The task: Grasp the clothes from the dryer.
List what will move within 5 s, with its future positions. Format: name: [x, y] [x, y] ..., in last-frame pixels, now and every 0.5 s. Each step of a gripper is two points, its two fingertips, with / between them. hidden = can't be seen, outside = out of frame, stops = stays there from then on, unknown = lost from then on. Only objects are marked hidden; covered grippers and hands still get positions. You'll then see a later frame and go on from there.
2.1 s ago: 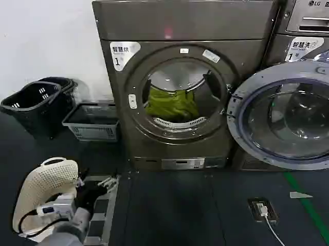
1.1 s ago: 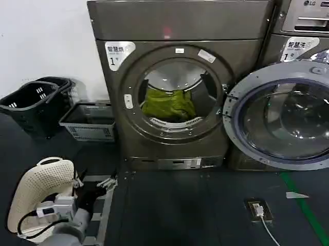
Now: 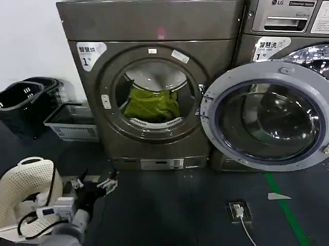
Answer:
green garment: [152, 105] [144, 105] [137, 105] [132, 106] [134, 107] [133, 112] [131, 118] [128, 126] [127, 134] [125, 141] [121, 150]
left gripper: [87, 169]/[115, 170] [88, 170]/[117, 170] [90, 169]/[119, 170] [93, 169]/[121, 170] [94, 169]/[121, 169] [94, 168]/[121, 169] [93, 169]/[121, 170] [93, 170]/[121, 170] [95, 168]/[122, 169] [96, 169]/[124, 170] [95, 168]/[125, 171]

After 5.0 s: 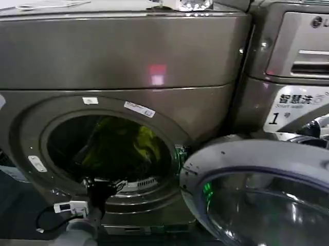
green garment: [121, 150] [118, 161] [115, 171] [115, 171] [115, 171] [115, 171] [115, 171] [116, 171] [116, 171] [116, 168] [116, 162]
left gripper: [95, 168]/[125, 171] [94, 169]/[126, 172] [92, 167]/[123, 168] [91, 154]/[120, 156] [93, 146]/[120, 149] [96, 153]/[121, 157] [98, 160]/[120, 164] [103, 163]/[121, 166] [110, 163]/[122, 165] [115, 159]/[122, 161] [114, 148]/[120, 149]

